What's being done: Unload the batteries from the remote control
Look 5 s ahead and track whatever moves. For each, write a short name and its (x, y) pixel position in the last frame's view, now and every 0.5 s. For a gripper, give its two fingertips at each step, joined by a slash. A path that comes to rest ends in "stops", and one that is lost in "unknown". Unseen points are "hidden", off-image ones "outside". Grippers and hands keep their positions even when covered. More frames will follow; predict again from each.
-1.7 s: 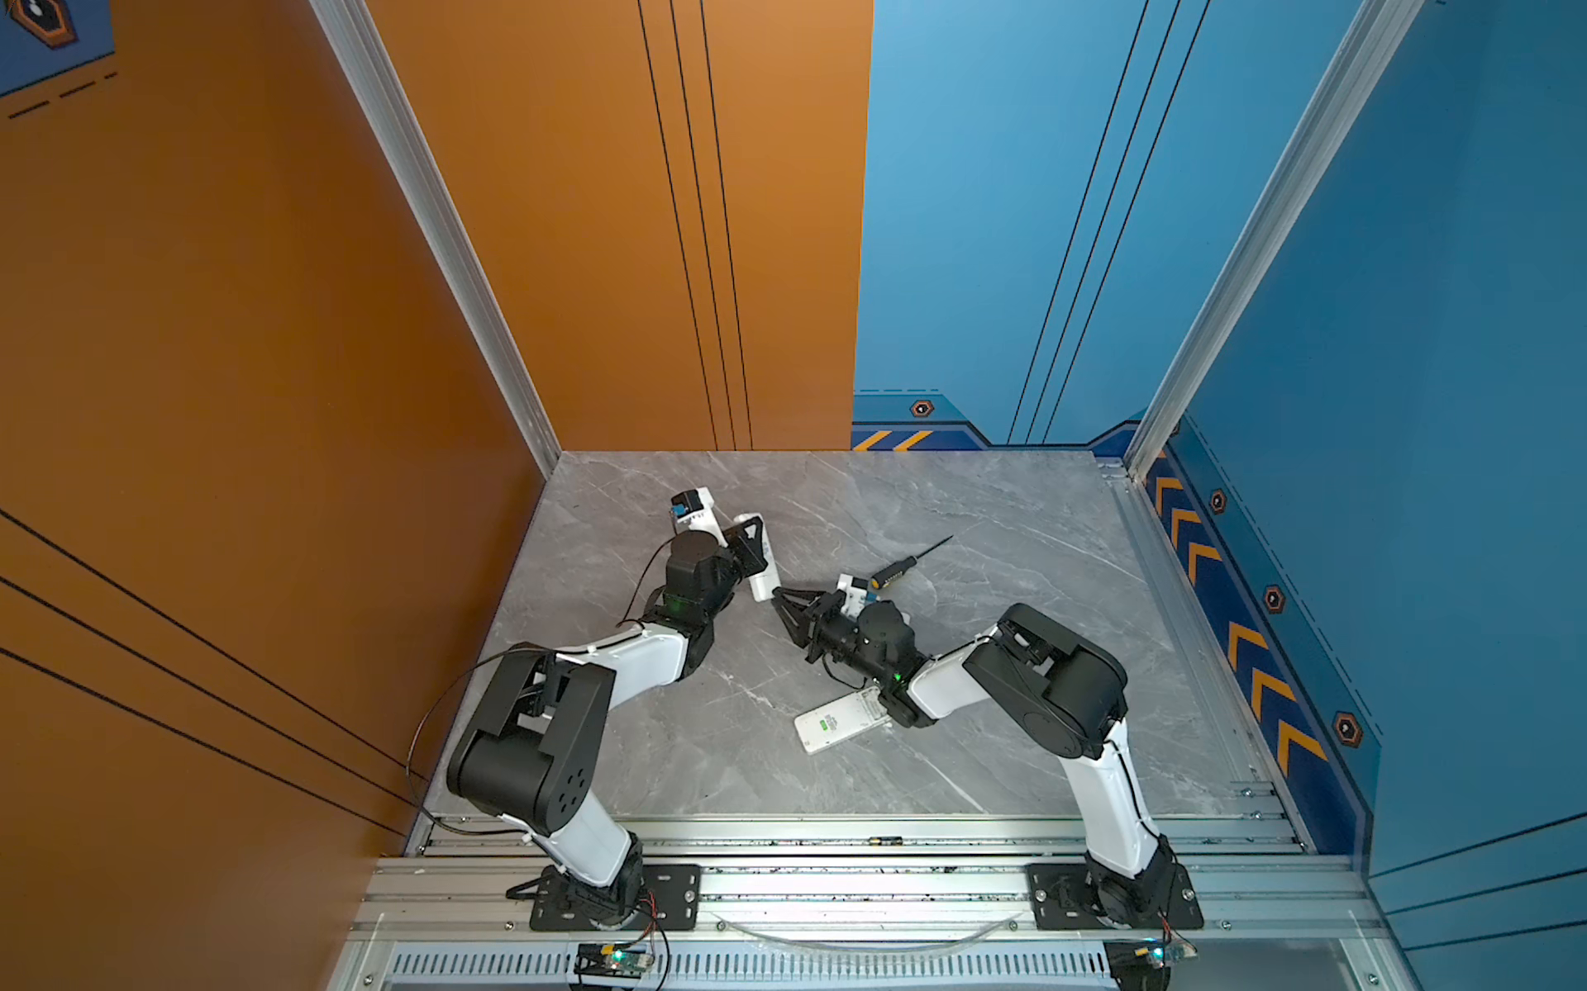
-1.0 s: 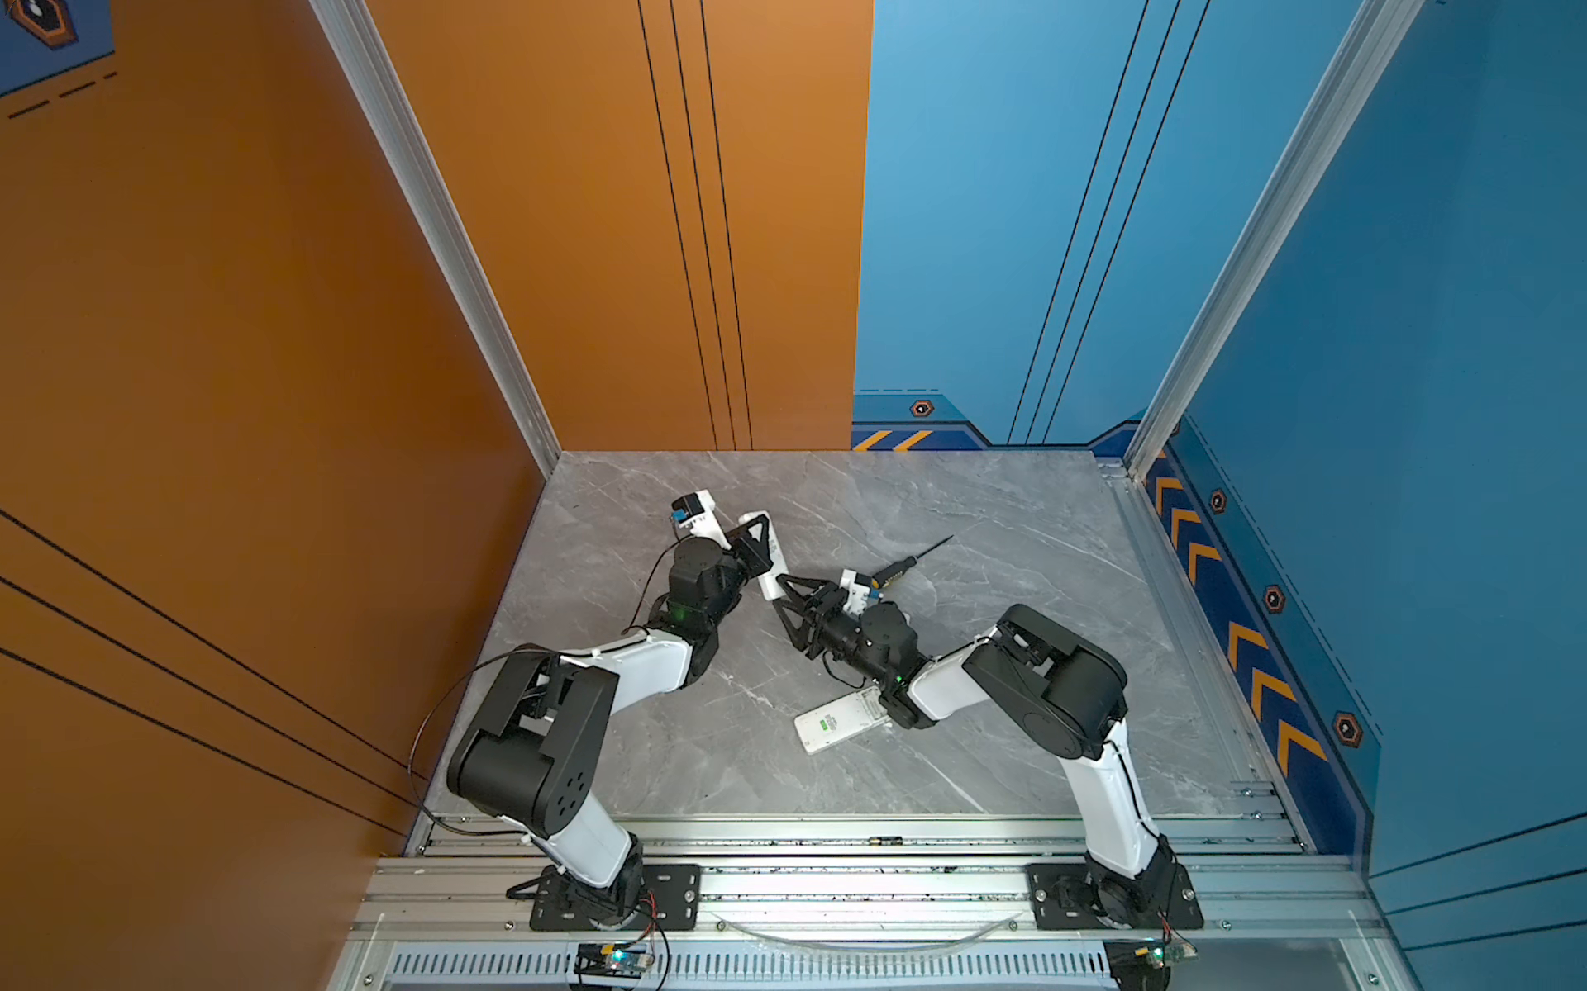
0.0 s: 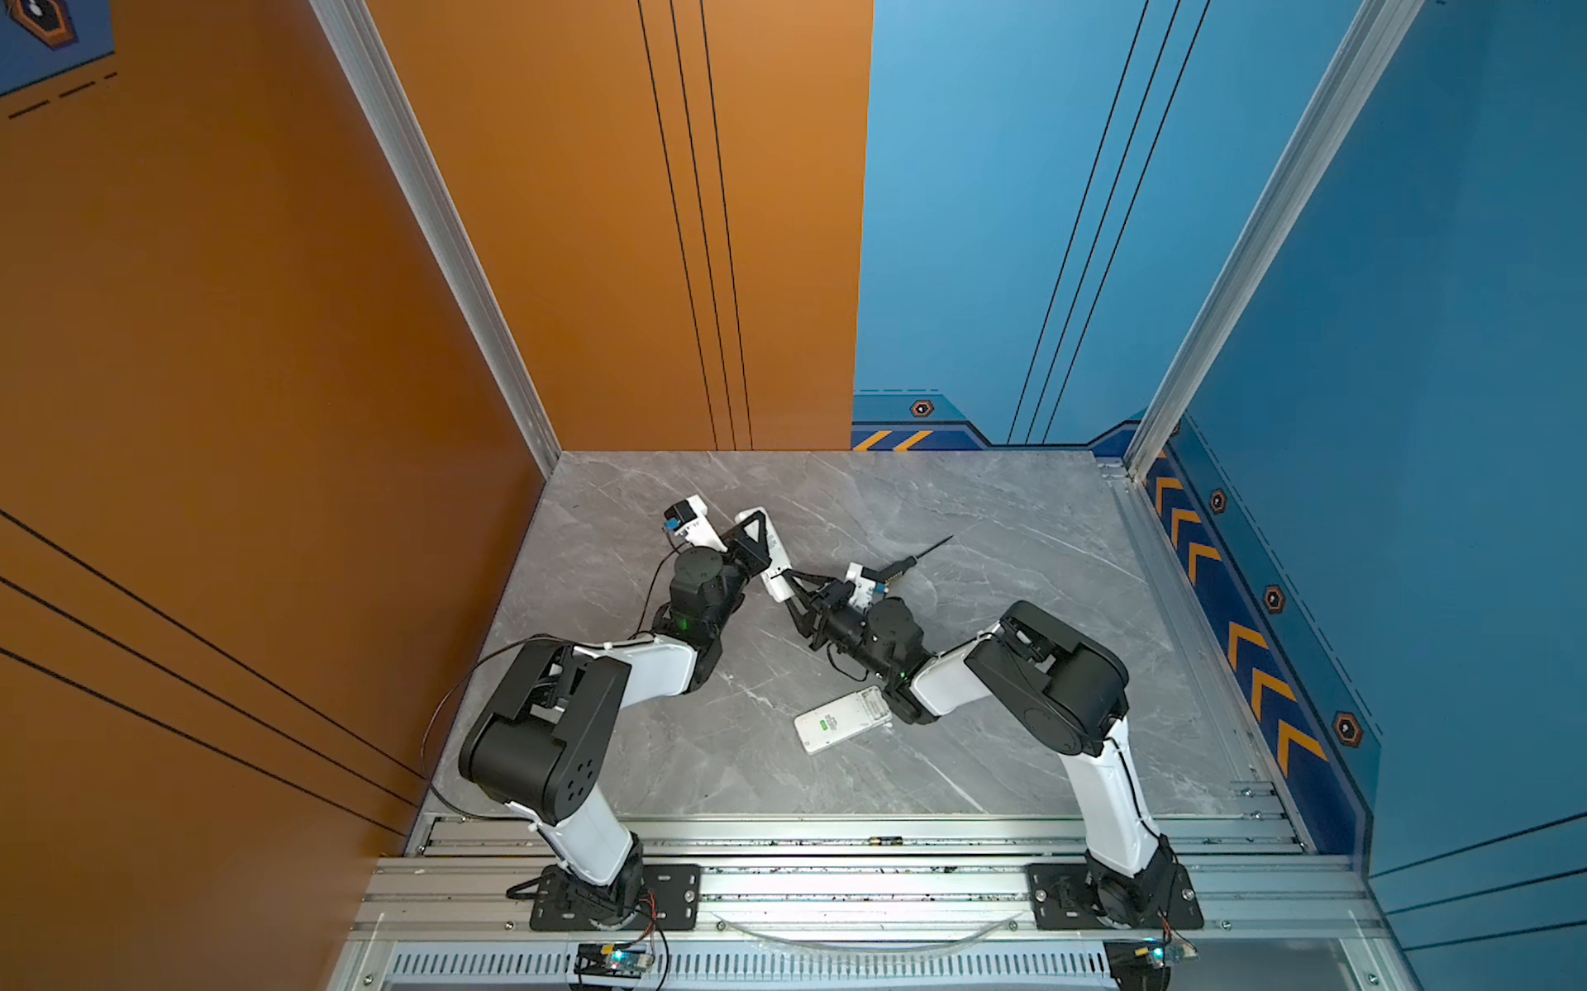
white remote control with green-marked battery bay: (766, 555) (756, 563) (770, 571) (782, 568) (784, 562) (776, 590) (769, 633) stops
small white battery cover: (781, 590) (771, 596) (783, 605) (792, 605) (833, 603) (853, 602) stops
black-handled screwdriver: (910, 562) (910, 562) (910, 562) (910, 562) (910, 562) (910, 562) (910, 562) (905, 562) (904, 558) (908, 541) (846, 548)
small dark battery: hidden hidden hidden hidden (793, 595) (790, 621) (788, 660) stops
robot's left gripper: (754, 518)/(760, 514) (741, 524)/(747, 519) (762, 536)/(768, 532) (778, 531)/(785, 528) (782, 526)/(789, 523) (766, 550)/(773, 546) (736, 619)/(759, 591) (695, 617)/(730, 569) (689, 551)/(747, 524) (756, 490)/(790, 447) (780, 543)/(802, 493)
robot's right gripper: (784, 573)/(781, 586) (787, 598)/(785, 615) (789, 592)/(787, 619) (789, 592)/(786, 613) (798, 607)/(796, 625) (829, 578)/(829, 610) (900, 536)/(930, 563) (885, 569)/(916, 589) (886, 570)/(896, 576) (907, 551)/(918, 543) (887, 579)/(894, 565)

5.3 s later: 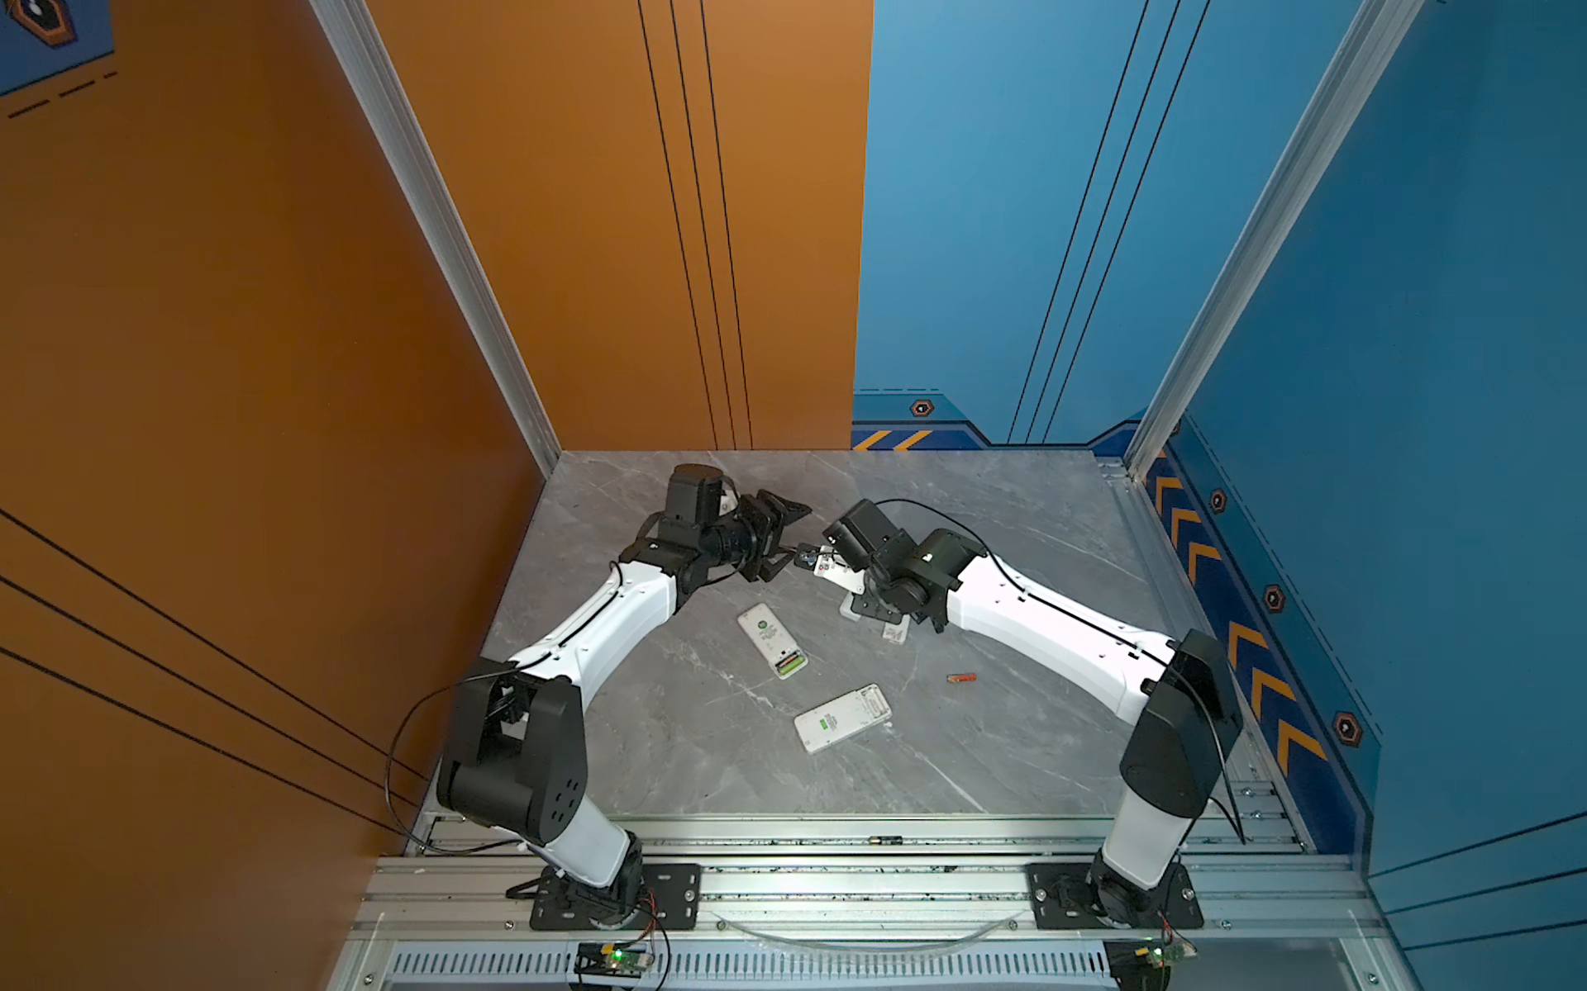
black-handled screwdriver: (808, 552) (811, 538) (850, 483) (873, 475) (889, 462) (901, 457) (910, 466) (918, 474) (923, 477) (932, 503) (933, 522)
robot's left gripper: (797, 549)/(809, 510) (819, 540)/(819, 537) (817, 486)/(816, 484) (844, 474)/(842, 472) (851, 476)/(850, 473) (866, 452)/(865, 449) (884, 467)/(883, 465) (890, 469)/(889, 467) (896, 474)/(892, 465) (779, 528)/(766, 474) (720, 536)/(774, 550)
robot's right gripper: (873, 581)/(878, 566) (869, 577)/(877, 548) (920, 434)/(953, 423) (891, 456)/(910, 444) (910, 461)/(925, 447) (941, 466)/(958, 456) (917, 480)/(931, 467) (917, 478)/(924, 472) (922, 476)/(927, 473) (938, 500)/(950, 500) (926, 530)/(941, 530)

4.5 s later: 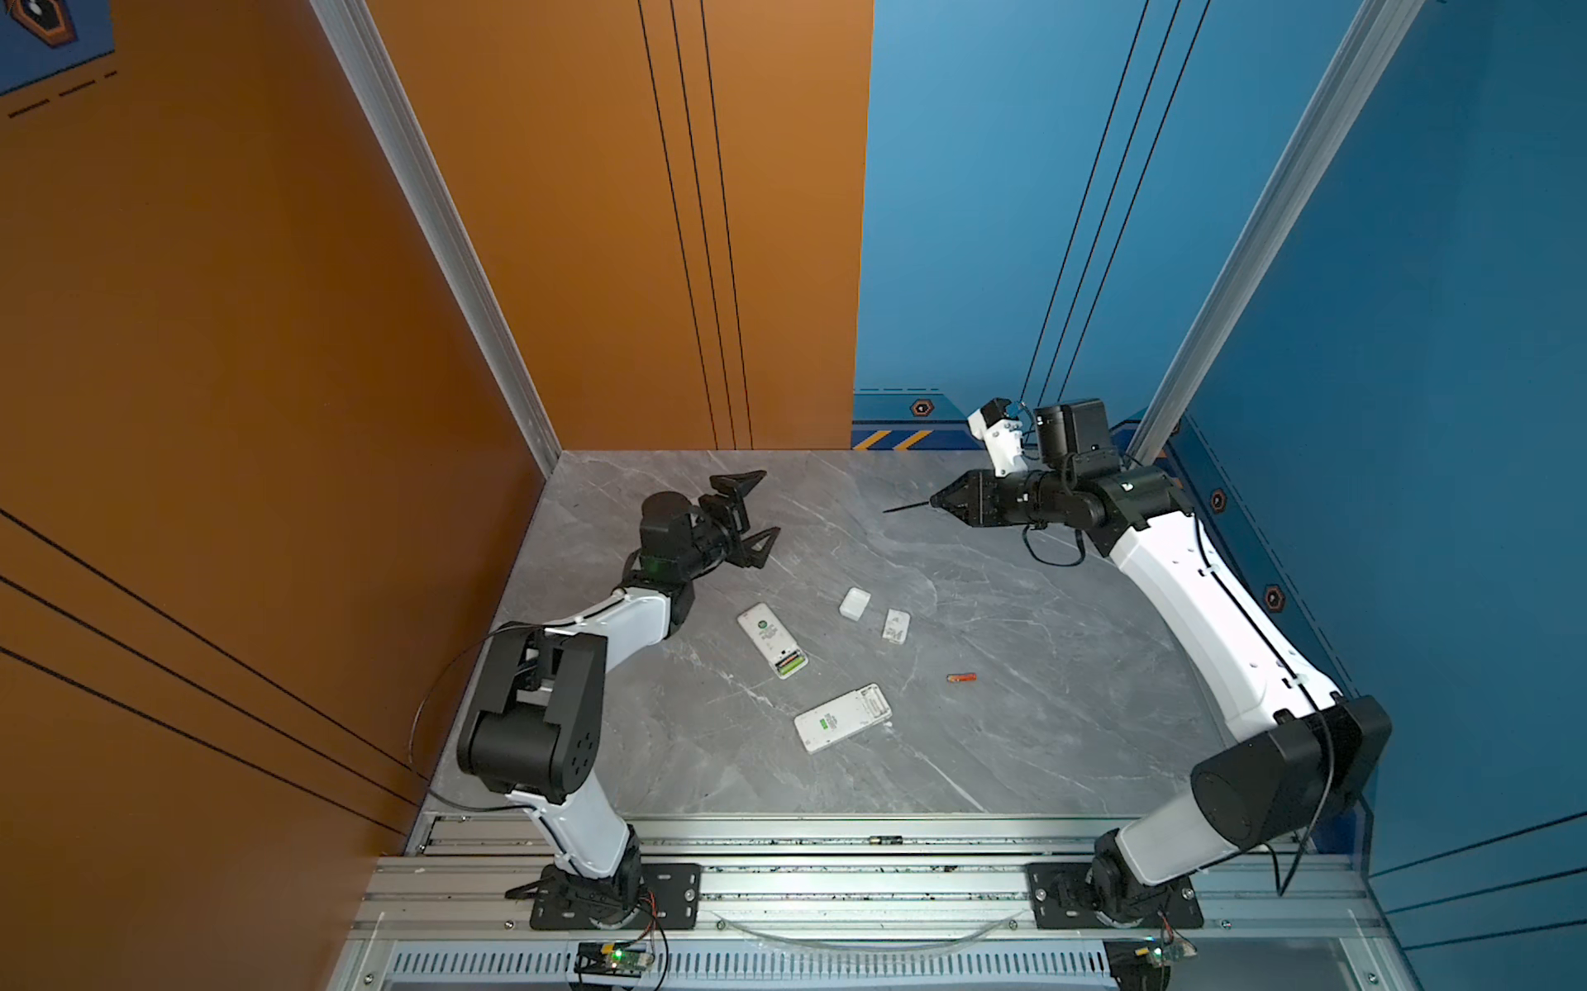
white remote control with green-marked battery bay: (774, 639) (774, 639) (774, 639) (775, 638) (780, 630) (776, 622) (777, 624) (789, 634) (812, 650) stops
black-handled screwdriver: (932, 503) (933, 522) (934, 540) (935, 556) (938, 560) (938, 562) (920, 571) (895, 600) (881, 633) stops
small dark battery: (791, 664) (791, 664) (791, 664) (791, 664) hidden (806, 614) (805, 613) (816, 621) (842, 640) stops
robot's left gripper: (779, 528)/(766, 474) (720, 536)/(774, 550) (733, 608)/(751, 663) (756, 626)/(761, 686) (777, 581)/(791, 636) (737, 604)/(765, 652) (732, 629)/(759, 665) (745, 633)/(762, 657) (774, 650)/(787, 679) stops
robot's right gripper: (938, 500)/(950, 500) (926, 530)/(941, 530) (924, 535)/(938, 536) (938, 548)/(952, 550) (939, 559)/(953, 562) (943, 557)/(956, 560) (919, 569)/(933, 570) (903, 586)/(917, 587) (873, 635)/(887, 632) stops

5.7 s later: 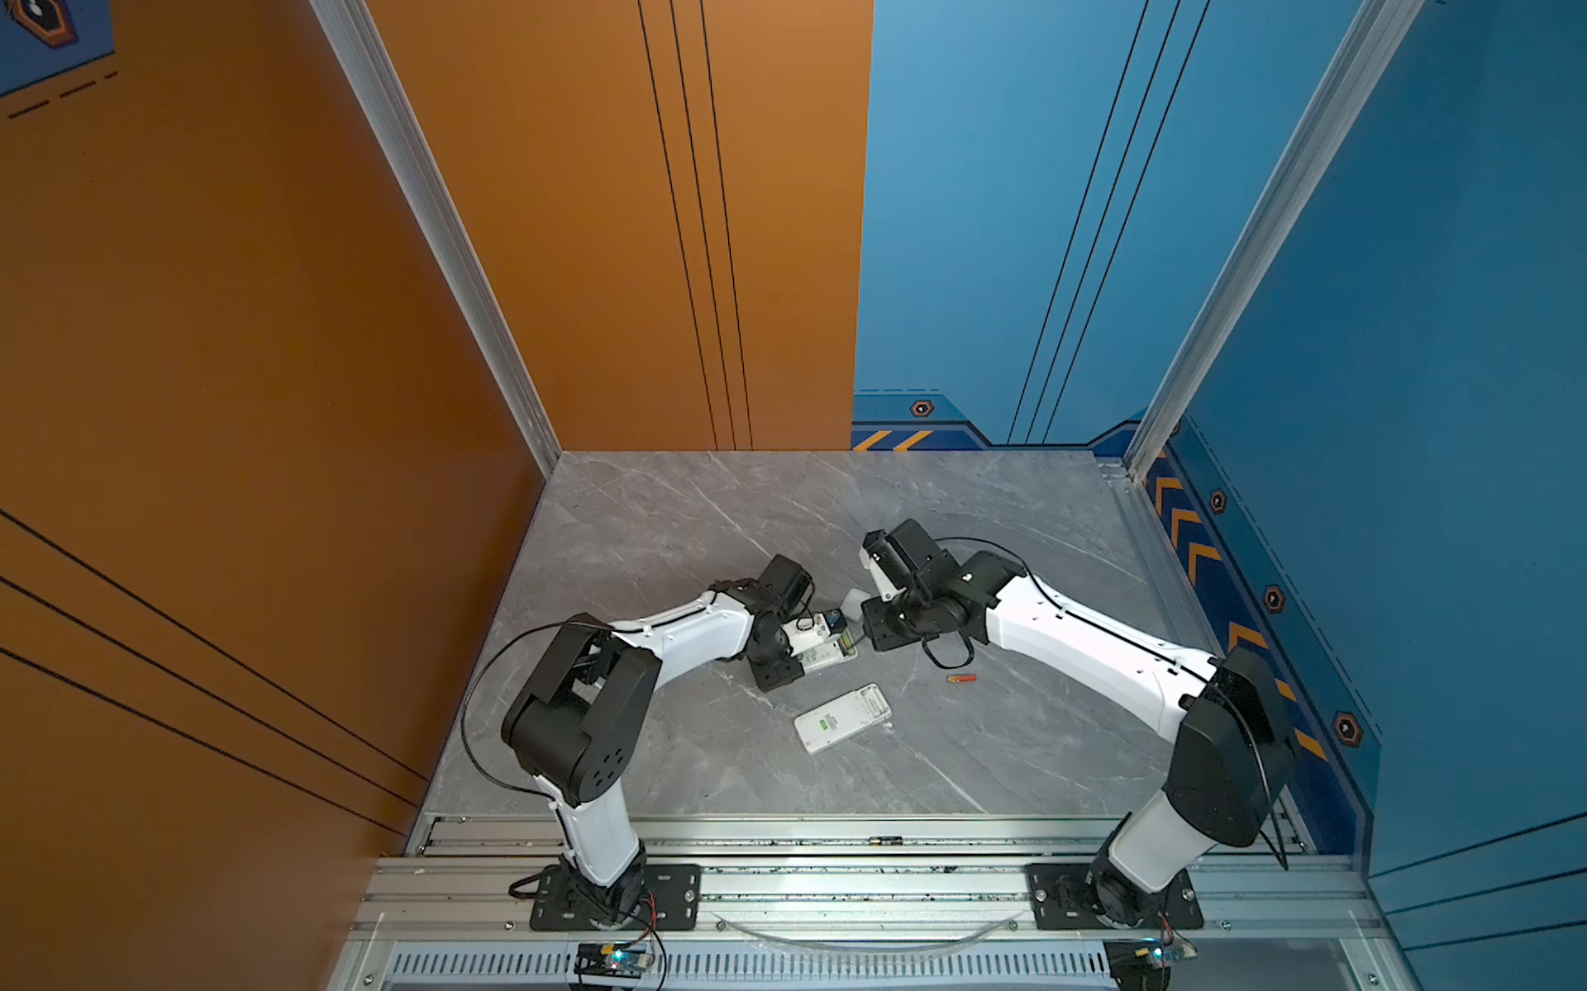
black-handled screwdriver: (878, 632) (878, 632) (880, 630) (882, 631) (884, 633) (886, 647) (891, 666) (881, 666) stops
robot's right gripper: (867, 630)/(881, 626) (864, 631)/(878, 627) (868, 632)/(882, 629) (870, 631)/(884, 627) (872, 633)/(886, 629) (873, 633)/(888, 629) (879, 665)/(893, 661) stops

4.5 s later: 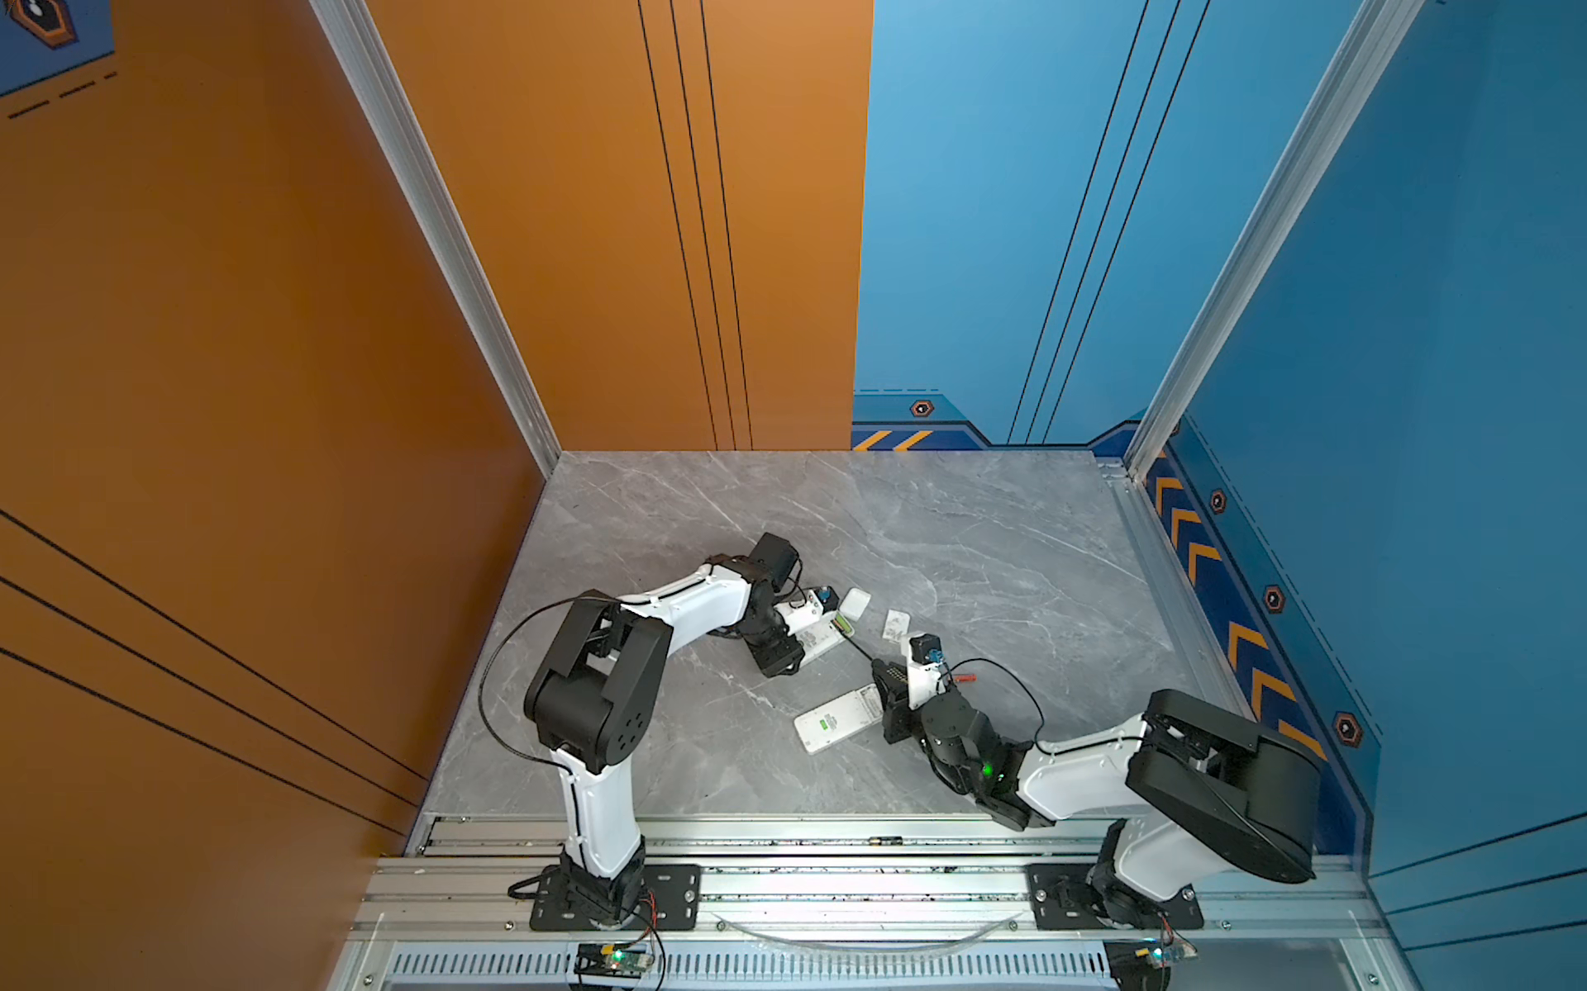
black-handled screwdriver: (878, 664) (878, 662) (880, 656) (894, 644) (898, 642) (895, 637) (894, 631) (889, 623) (885, 623) (889, 636) (889, 639)
robot's right gripper: (875, 671)/(888, 666) (876, 669)/(889, 665) (872, 653)/(886, 649) (890, 649)/(904, 646) (894, 642)/(908, 641) (887, 638)/(900, 637) (884, 635)/(897, 633) (879, 624)/(892, 621) (865, 611)/(878, 608) (881, 632)/(894, 630) (886, 636)/(899, 634)

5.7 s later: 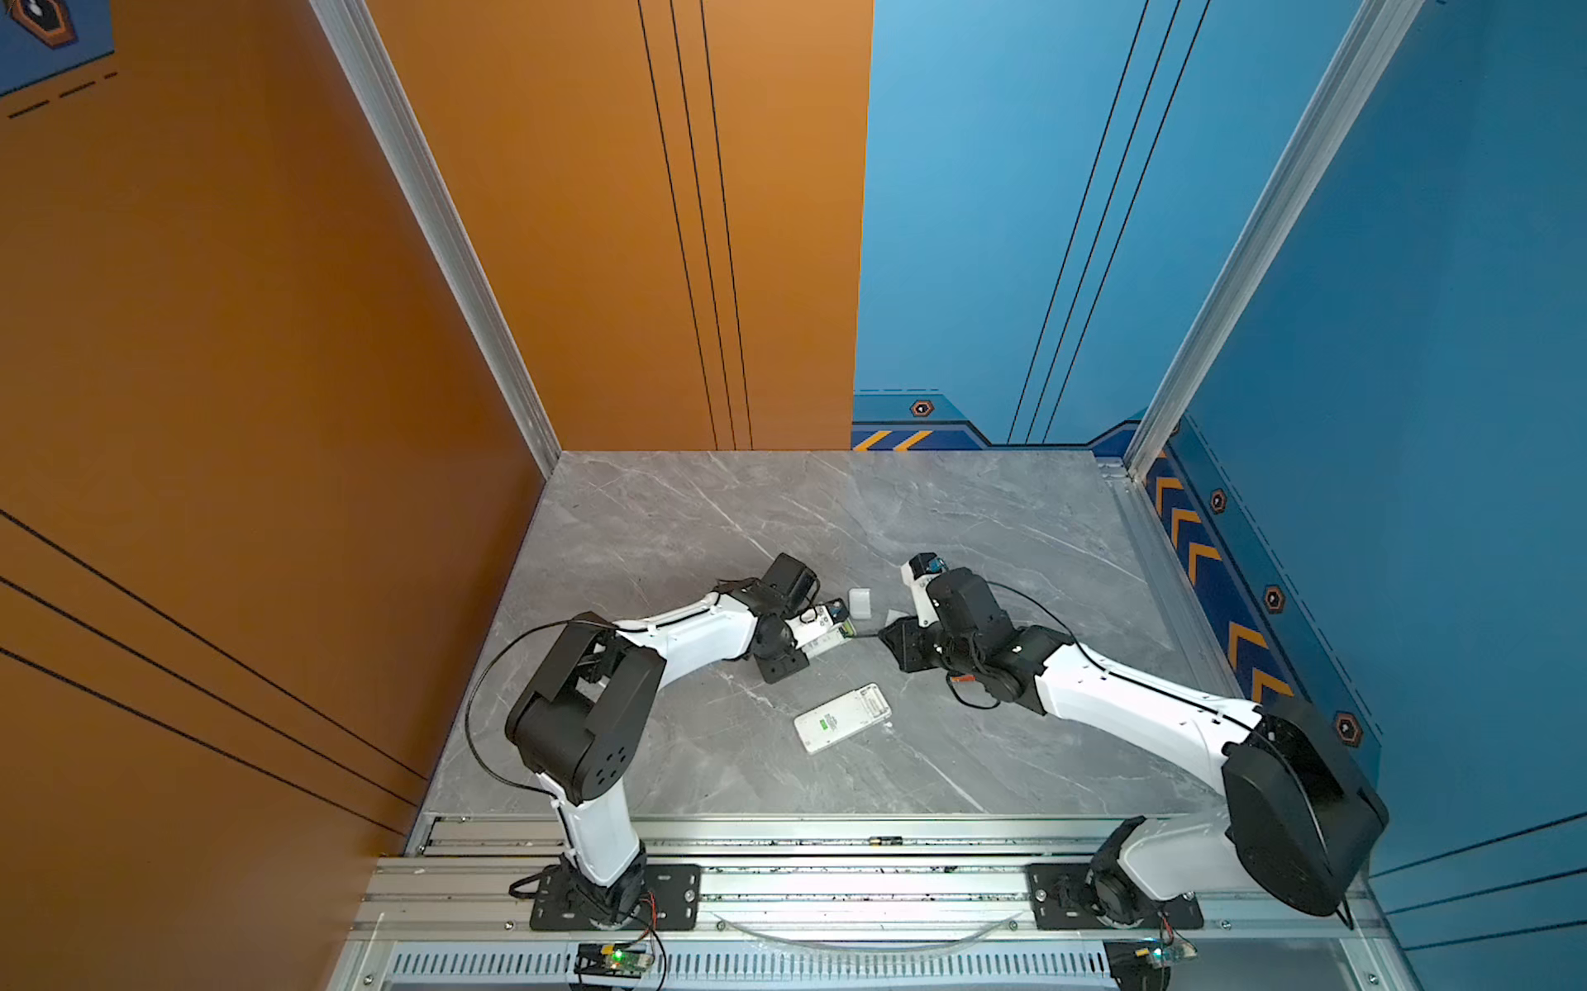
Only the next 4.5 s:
robot's right gripper: (882, 636)/(895, 634) (880, 631)/(893, 629) (880, 630)/(893, 629) (884, 626)/(897, 625) (896, 604)/(909, 604) (900, 610)/(913, 610) (883, 622)/(897, 621) (873, 632)/(887, 630) stops

